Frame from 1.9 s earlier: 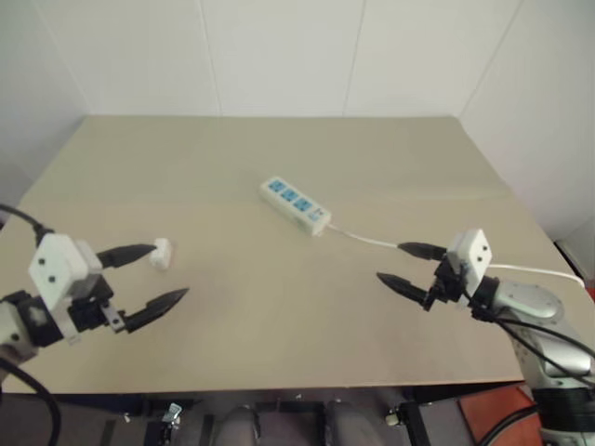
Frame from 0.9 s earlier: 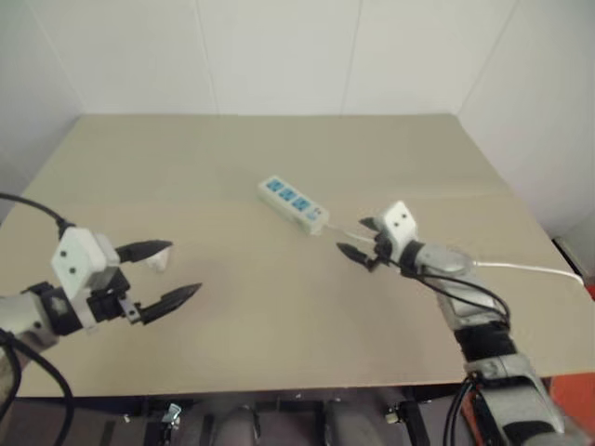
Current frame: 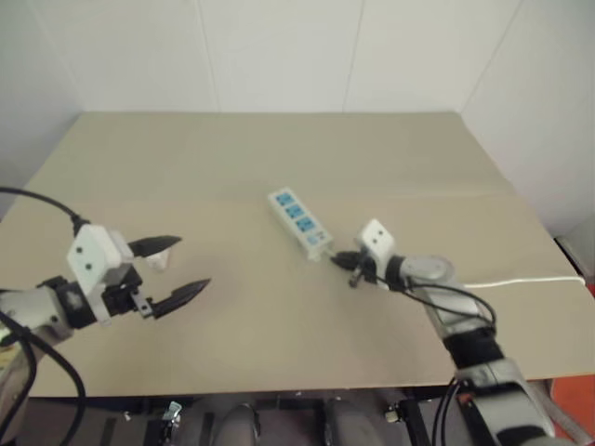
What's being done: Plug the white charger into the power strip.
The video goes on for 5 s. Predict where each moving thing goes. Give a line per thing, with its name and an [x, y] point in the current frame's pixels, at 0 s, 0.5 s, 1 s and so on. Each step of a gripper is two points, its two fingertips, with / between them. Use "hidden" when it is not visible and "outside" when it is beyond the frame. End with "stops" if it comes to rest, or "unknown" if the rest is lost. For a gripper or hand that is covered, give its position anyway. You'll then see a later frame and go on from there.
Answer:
white power strip with blue sockets: [300, 223] [293, 250] [289, 262] [291, 260] [287, 261] [281, 259] [269, 272] [267, 305] [261, 307] stops
left gripper: [182, 239]/[211, 279] [189, 239]/[216, 279] [191, 240]/[217, 279] [191, 241]/[217, 280] [188, 240]/[214, 279] [188, 240]/[214, 279] [187, 234]/[212, 275] [146, 183]/[184, 207] [119, 215]/[165, 203] [122, 254]/[167, 243] [132, 256]/[172, 250]
right gripper: [335, 254]/[330, 258] [350, 262]/[332, 282] [341, 253]/[315, 275] [322, 260]/[294, 282] [314, 262]/[286, 283] [309, 259]/[282, 279] [300, 259]/[286, 293] [293, 281]/[291, 319] [286, 283]/[285, 321] stops

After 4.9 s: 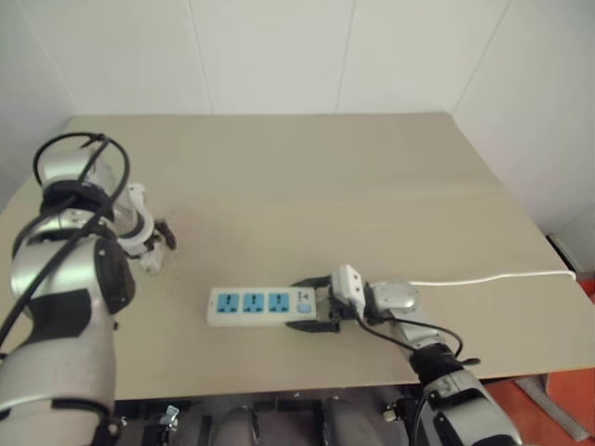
white charger: [152, 257] [149, 260] [152, 276] [159, 297] [158, 297] [158, 297] [163, 289] [192, 250] [221, 211] [249, 200] [267, 244]
left gripper: [130, 257]/[174, 249] [138, 253]/[167, 254] [149, 264]/[168, 273] [153, 280]/[178, 297] [149, 277]/[183, 298] [152, 283]/[187, 302] [160, 278]/[187, 298] [190, 237]/[212, 252] [221, 196]/[237, 207] [252, 183]/[263, 193] [275, 226]/[282, 244]

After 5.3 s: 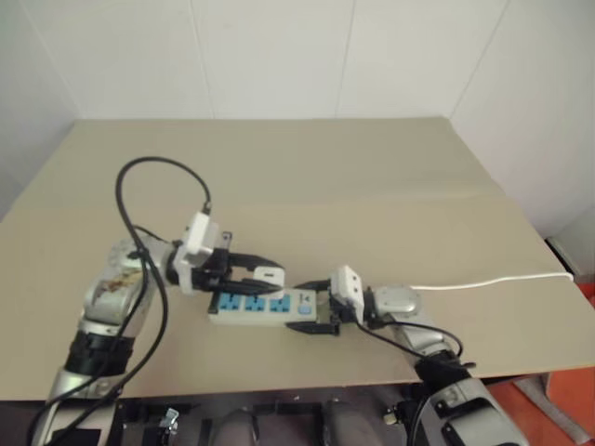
white charger: [269, 282] [277, 288] [280, 296] [284, 299] [284, 300] [281, 301] [279, 302] [278, 303] [277, 304] [279, 305] [284, 306]
left gripper: [284, 268]/[284, 288] [292, 276]/[291, 296] [295, 285]/[293, 304] [298, 287]/[297, 306] [297, 287]/[296, 306] [292, 288]/[293, 307] [287, 287]/[288, 311] [280, 285]/[278, 319] [272, 282]/[269, 327] [235, 266]/[239, 311] [188, 259]/[203, 304]
right gripper: [292, 287]/[284, 324] [292, 287]/[285, 325] [292, 287]/[285, 324] [292, 287]/[285, 325] [292, 287]/[285, 325] [291, 287]/[285, 325] [291, 287]/[284, 325] [291, 288]/[284, 325] [290, 288]/[284, 325] [317, 284]/[310, 322] [363, 276]/[354, 314]

